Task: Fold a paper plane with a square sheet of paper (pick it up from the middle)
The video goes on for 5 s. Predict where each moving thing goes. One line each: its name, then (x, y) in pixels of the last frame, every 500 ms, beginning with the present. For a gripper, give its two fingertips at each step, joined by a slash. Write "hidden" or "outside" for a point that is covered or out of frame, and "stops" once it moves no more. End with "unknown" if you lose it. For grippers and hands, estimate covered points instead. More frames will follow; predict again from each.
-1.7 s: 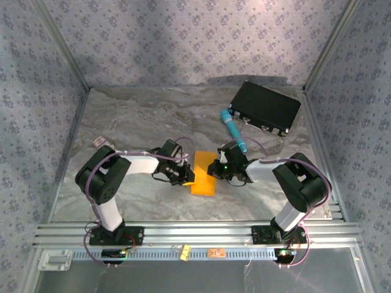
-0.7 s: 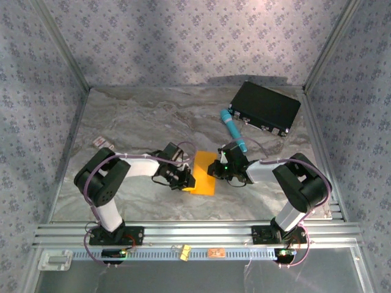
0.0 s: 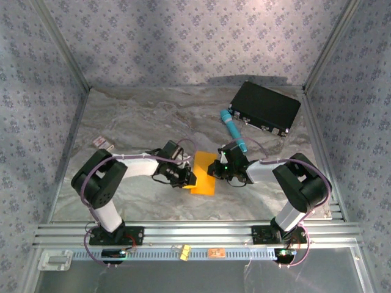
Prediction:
robot's left gripper: (195, 186)/(197, 186) (193, 190)/(195, 189) (191, 194)/(193, 194) (191, 188)/(193, 188) (194, 189)/(196, 189) (188, 197)/(190, 196) (186, 171)/(188, 170) (197, 160)/(199, 159) stops
robot's right gripper: (208, 173)/(208, 173) (208, 173)/(209, 173) (208, 173)/(209, 173) (208, 173)/(209, 173) (209, 173)/(209, 173) (209, 173)/(209, 173) (209, 171)/(209, 171) (222, 178)/(225, 179) (216, 180)/(222, 183) (211, 183)/(217, 186) (207, 178)/(212, 182)

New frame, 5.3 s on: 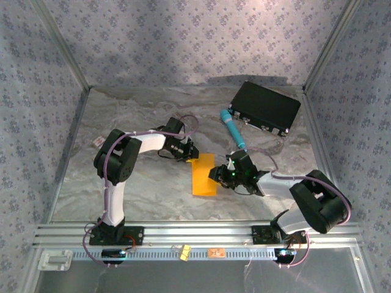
orange paper sheet: (203, 175) (204, 174) (207, 171) (208, 168) (207, 166) stops
robot's left gripper: (197, 160)/(199, 159) (198, 160)/(200, 159) (197, 154)/(205, 151) (188, 155)/(197, 154) (183, 156)/(193, 155) (184, 156)/(193, 155) (184, 156)/(193, 155) (188, 158)/(196, 159) (201, 172)/(210, 180) (204, 177)/(213, 190) (208, 175)/(215, 186)
robot's right gripper: (208, 176)/(212, 179) (209, 177)/(211, 179) (212, 176)/(212, 176) (217, 171)/(217, 171) (211, 167)/(211, 168) (210, 168)/(213, 169) (214, 168)/(215, 169) (213, 165)/(215, 167) (212, 164)/(214, 165) stops

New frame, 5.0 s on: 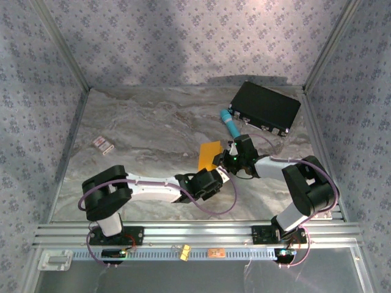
robot's left gripper: (208, 175)/(215, 186) (210, 178)/(212, 181) (210, 174)/(210, 174) (208, 173)/(208, 173) stops
robot's right gripper: (212, 163)/(214, 164) (213, 163)/(214, 164) (221, 163)/(225, 166) (220, 175)/(221, 175) (213, 170)/(213, 170) (212, 169)/(213, 170) (214, 172)/(215, 172) (217, 180)/(218, 180) (219, 180)/(219, 180) (215, 175)/(216, 175) (222, 180)/(223, 181)

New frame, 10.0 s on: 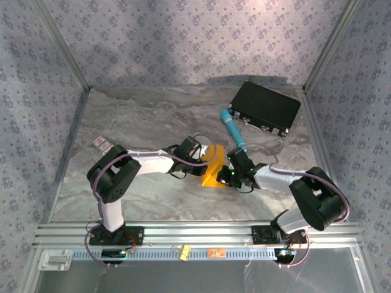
robot's right gripper: (218, 179)/(219, 180) (218, 180)/(219, 180) (218, 180)/(219, 180) (218, 179)/(219, 180) (218, 179)/(219, 180) (218, 179)/(219, 180) (218, 179)/(219, 180) (218, 179)/(219, 180) (218, 170)/(218, 170) (211, 166)/(211, 166) (212, 168)/(212, 168)

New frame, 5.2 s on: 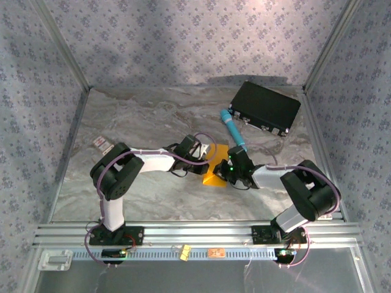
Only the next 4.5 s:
robot's right gripper: (214, 172)/(214, 172) (217, 166)/(217, 166) (219, 169)/(219, 169) (223, 164)/(223, 164) (228, 161)/(228, 161) (219, 169)/(219, 169) (219, 162)/(219, 162) (219, 167)/(219, 167) (224, 166)/(224, 166) (221, 162)/(222, 162)

